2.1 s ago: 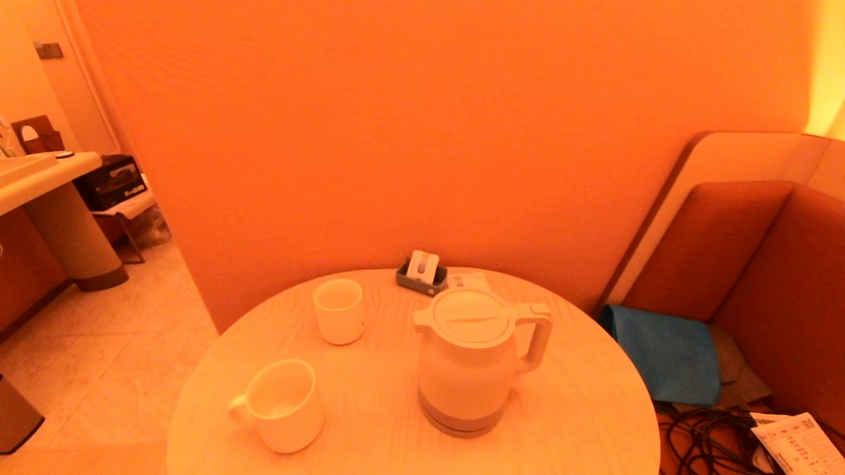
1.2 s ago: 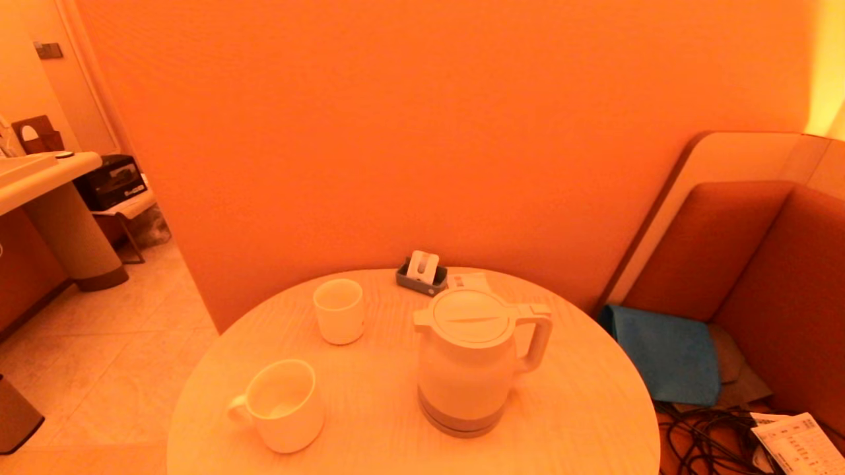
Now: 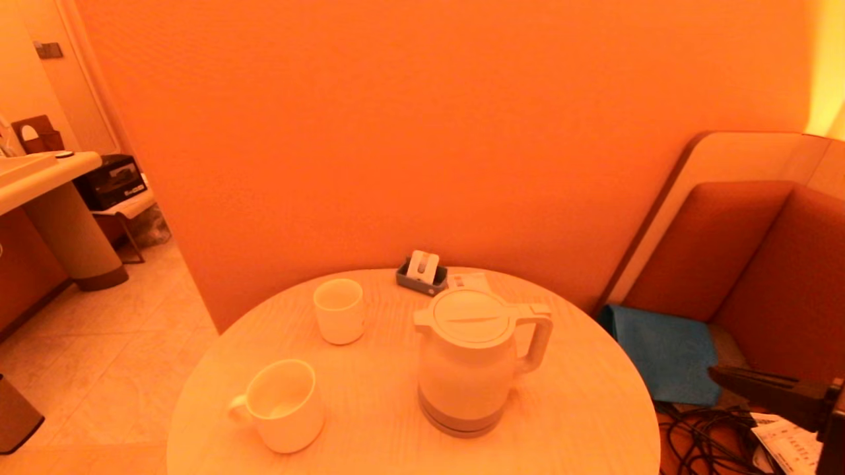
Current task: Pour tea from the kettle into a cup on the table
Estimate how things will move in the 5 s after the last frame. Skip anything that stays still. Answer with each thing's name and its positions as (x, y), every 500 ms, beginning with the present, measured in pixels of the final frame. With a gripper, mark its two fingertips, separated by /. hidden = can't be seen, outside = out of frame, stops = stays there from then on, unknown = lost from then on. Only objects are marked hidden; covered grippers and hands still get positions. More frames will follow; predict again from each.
robot's right gripper: (713, 363)/(714, 362) (624, 386)/(625, 385) (572, 355)/(573, 355) (566, 359)/(568, 358) (547, 356)/(573, 349) (531, 354)/(573, 342) (522, 331)/(572, 322) (517, 337)/(568, 327) stops

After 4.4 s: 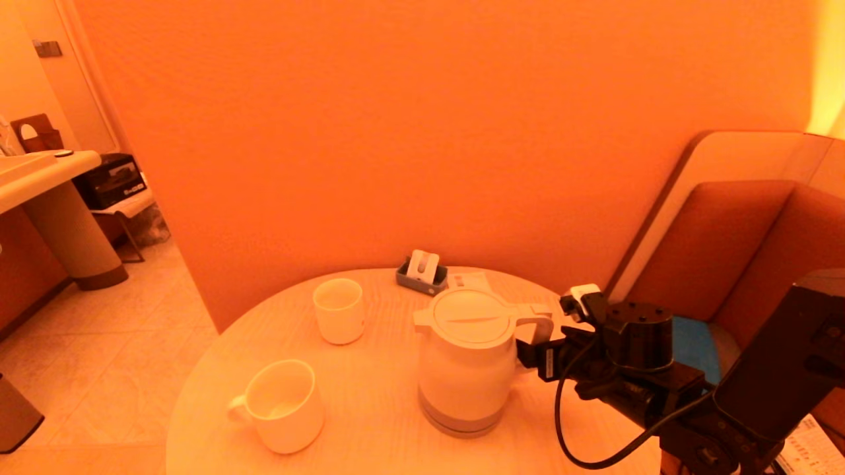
white electric kettle: (474, 360) (474, 360) (474, 360) (474, 360) (474, 360) (482, 361) (489, 361) (490, 358) (490, 345) (484, 330) (456, 305)
round grey kettle base: (461, 397) (461, 397) (461, 397) (461, 397) (461, 397) (468, 398) (475, 398) (480, 398) stops
robot's right gripper: (512, 334)/(564, 324) (513, 333)/(566, 323) (515, 332)/(569, 322) (515, 331)/(569, 321) (518, 330)/(567, 321) (538, 326)/(547, 324) (536, 324)/(545, 323) (539, 314)/(548, 313) (539, 302)/(549, 300) (534, 283)/(545, 281) (506, 250)/(518, 248)

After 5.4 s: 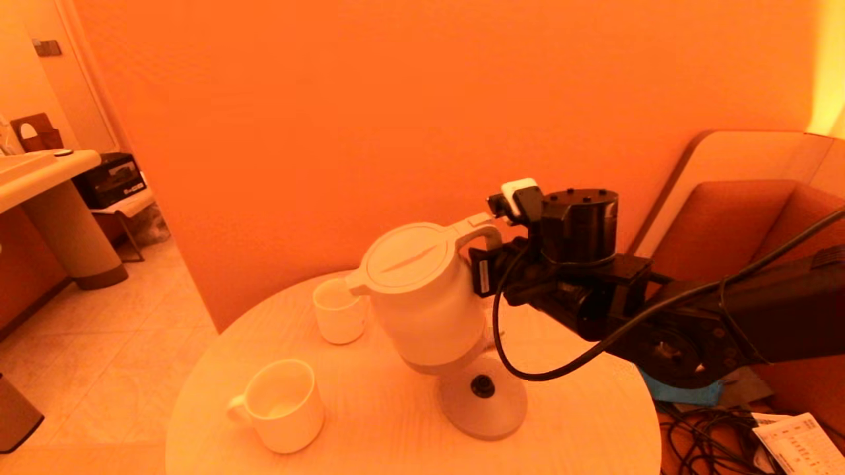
white electric kettle: (426, 296) (403, 307) (380, 318) (370, 330) (367, 334) (363, 327) (362, 322) (359, 317) stops
robot's right gripper: (477, 239)/(489, 236) (443, 237)/(455, 234) (421, 256)/(434, 250) (410, 263)/(422, 257) (405, 269)/(416, 262) (398, 262)/(409, 255) (394, 255)/(405, 248) (388, 249)/(399, 241) (385, 251)/(395, 243) (382, 244)/(392, 235) (382, 243)/(392, 234)

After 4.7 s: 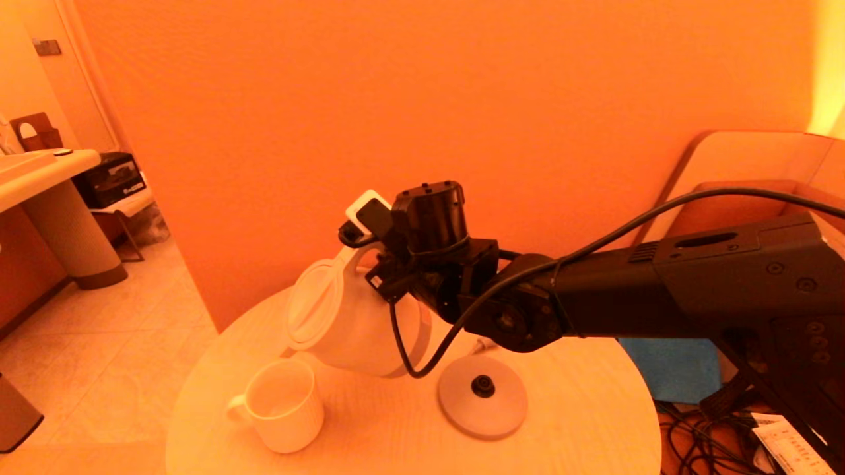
white electric kettle: (359, 311) (361, 311) (363, 311) (365, 310) (367, 311) (368, 314) (366, 315) (363, 314) (353, 313) (395, 300) (443, 310)
robot's right gripper: (381, 242)/(392, 233) (382, 241)/(392, 232) (381, 239)/(391, 229) (381, 240)/(391, 230) (382, 240)/(391, 231) (380, 244)/(389, 234) (381, 244)/(390, 234) (382, 243)/(391, 233) (388, 247)/(400, 240) (444, 250)/(456, 247) (503, 256)/(515, 256)

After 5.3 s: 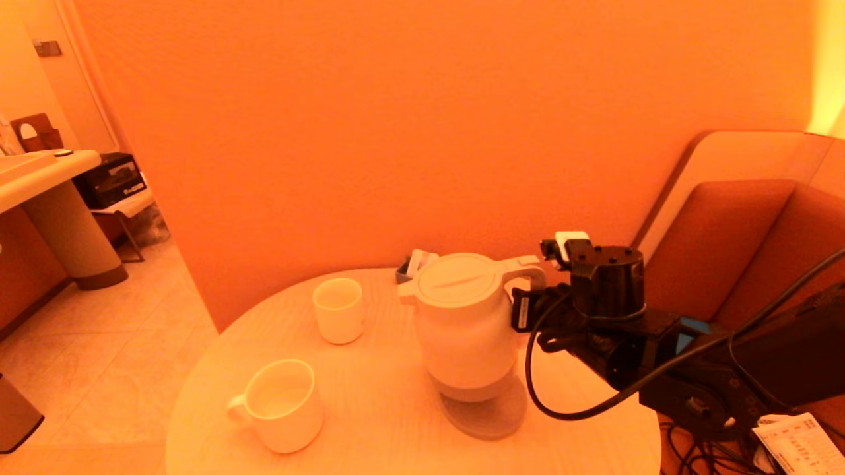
white electric kettle: (470, 326) (491, 352) (496, 358) (502, 360) (499, 363) stops
robot's right gripper: (523, 281)/(535, 281) (544, 308)/(555, 309) (549, 327)/(558, 327) (555, 341)/(564, 342) (550, 337)/(559, 336) stops

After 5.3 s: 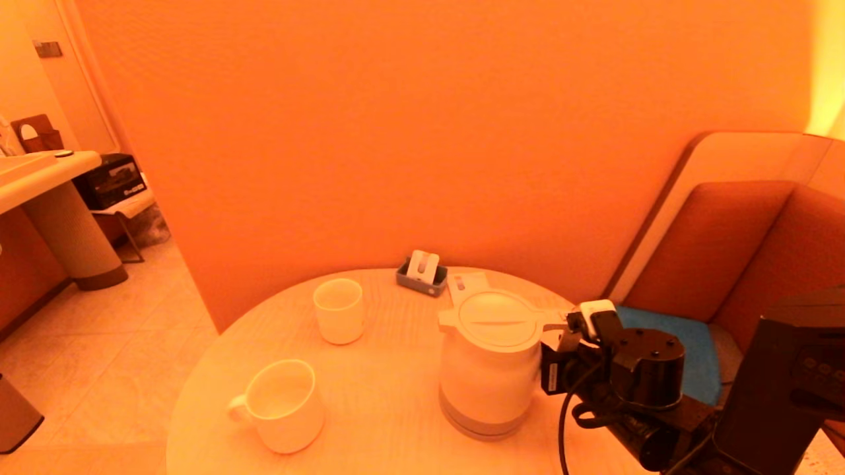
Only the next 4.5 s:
robot's right gripper: (539, 335)/(562, 332) (533, 343)/(577, 336) (547, 353)/(603, 345) (590, 354)/(660, 346) (683, 308)/(786, 307) outside outside outside (840, 472)/outside outside

